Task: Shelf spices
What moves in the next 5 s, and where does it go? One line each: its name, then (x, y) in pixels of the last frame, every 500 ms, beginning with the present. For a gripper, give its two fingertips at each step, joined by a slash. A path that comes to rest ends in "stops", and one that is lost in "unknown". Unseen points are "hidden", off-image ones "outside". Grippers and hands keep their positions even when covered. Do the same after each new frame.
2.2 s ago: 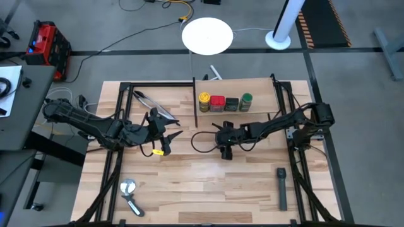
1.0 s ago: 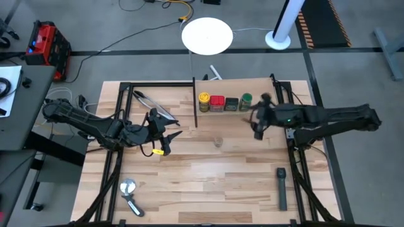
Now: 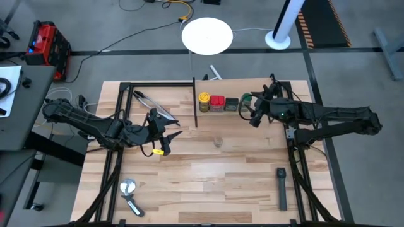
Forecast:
left gripper: (179, 120)/(182, 131) (179, 120)/(182, 131) (179, 120)/(182, 131) (179, 120)/(182, 131) (182, 122)/(185, 132) (185, 124)/(188, 134) (186, 124)/(189, 134) stops
right gripper: (250, 93)/(244, 104) (250, 91)/(243, 103) (248, 92)/(242, 104) (247, 93)/(242, 104) (247, 94)/(243, 104) (247, 95)/(243, 103) (251, 96)/(249, 101) (256, 88)/(256, 91) (247, 91)/(242, 104) (245, 88)/(239, 103) (244, 89)/(239, 102)

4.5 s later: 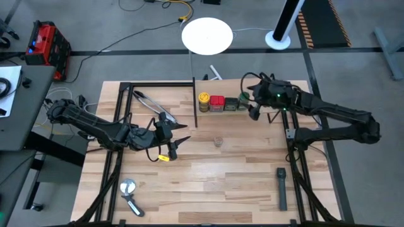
green-lidded spice jar: (243, 102) (243, 102) (243, 101) (243, 101) (244, 101) (246, 103) (247, 106) (245, 115) (243, 124) (240, 132) (237, 135)
right gripper: (245, 88)/(239, 103) (244, 89)/(239, 102) (244, 90)/(239, 101) (244, 90)/(240, 101) (245, 91)/(241, 101) (247, 93)/(243, 102) (248, 97)/(244, 105) (247, 106)/(242, 115) (245, 116)/(240, 125) (243, 124)/(238, 133) (238, 127)/(234, 137)

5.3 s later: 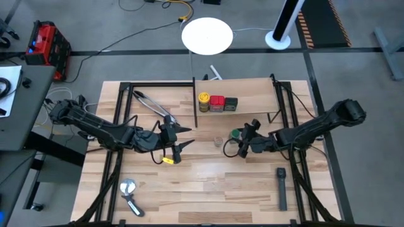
black spice tin: (230, 105) (230, 105) (230, 105) (230, 105) (230, 105) (230, 105) (230, 105) (230, 105) (235, 106) (241, 115) (238, 145)
left gripper: (193, 129)/(195, 139) (193, 129)/(195, 139) (193, 129)/(195, 139) (193, 129)/(195, 139) (193, 132)/(195, 142) (194, 135)/(196, 146) (194, 135)/(196, 146) (196, 130)/(198, 142) (196, 132)/(197, 143) (195, 137)/(196, 148) (196, 139)/(196, 150)
right gripper: (235, 129)/(231, 139) (235, 129)/(231, 139) (235, 129)/(231, 140) (237, 127)/(232, 139) (239, 113)/(233, 127) (236, 96)/(233, 111) (232, 97)/(230, 110) (232, 98)/(230, 107) (236, 101)/(233, 108) (240, 110)/(239, 117) (236, 140)/(237, 147)

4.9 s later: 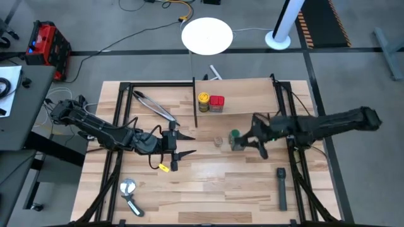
black spice tin: (239, 144) (235, 148) (232, 152) stops
left gripper: (196, 139)/(196, 150) (196, 139)/(197, 150) (196, 139)/(197, 150) (196, 134)/(198, 145) (197, 128)/(198, 140) (197, 127)/(199, 138) (197, 128)/(199, 139) (197, 128)/(199, 140) (198, 128)/(199, 140) stops
right gripper: (236, 139)/(237, 146) (234, 142)/(234, 151) (231, 144)/(230, 155) (232, 124)/(230, 136) (232, 103)/(229, 115) (224, 98)/(222, 109) (219, 95)/(218, 106) (221, 94)/(219, 105) stops

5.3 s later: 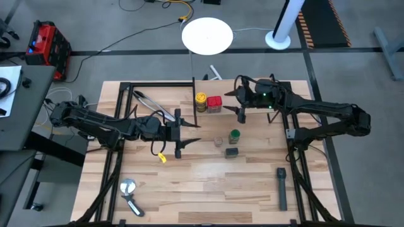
left gripper: (201, 127)/(201, 139) (201, 127)/(201, 139) (201, 128)/(201, 139) (201, 128)/(201, 139) (201, 128)/(201, 139) (201, 128)/(201, 139) (201, 129)/(201, 140) (201, 133)/(200, 144) (200, 137)/(199, 148) stops
right gripper: (223, 95)/(222, 107) (220, 94)/(219, 106) (216, 93)/(216, 105) (216, 86)/(217, 98) (212, 92)/(211, 103) (210, 92)/(210, 105) (209, 95)/(208, 109) (210, 95)/(208, 110) (213, 94)/(211, 108) (216, 93)/(215, 107) (215, 92)/(215, 108)

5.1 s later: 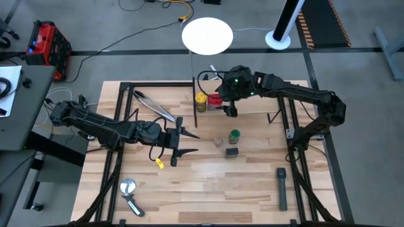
red-lidded spice container: (215, 102) (215, 102) (215, 102) (215, 102) (215, 102) (215, 102) (217, 102) (232, 119) (244, 132) (251, 140) (252, 143)
right gripper: (215, 91)/(215, 108) (215, 92)/(216, 108) (215, 93)/(216, 108) (215, 91)/(215, 107) (214, 92)/(214, 108) (214, 94)/(214, 107) (217, 95)/(216, 105) (232, 110)/(232, 121) (245, 124)/(245, 136) (251, 132)/(251, 144) (252, 136)/(251, 148)

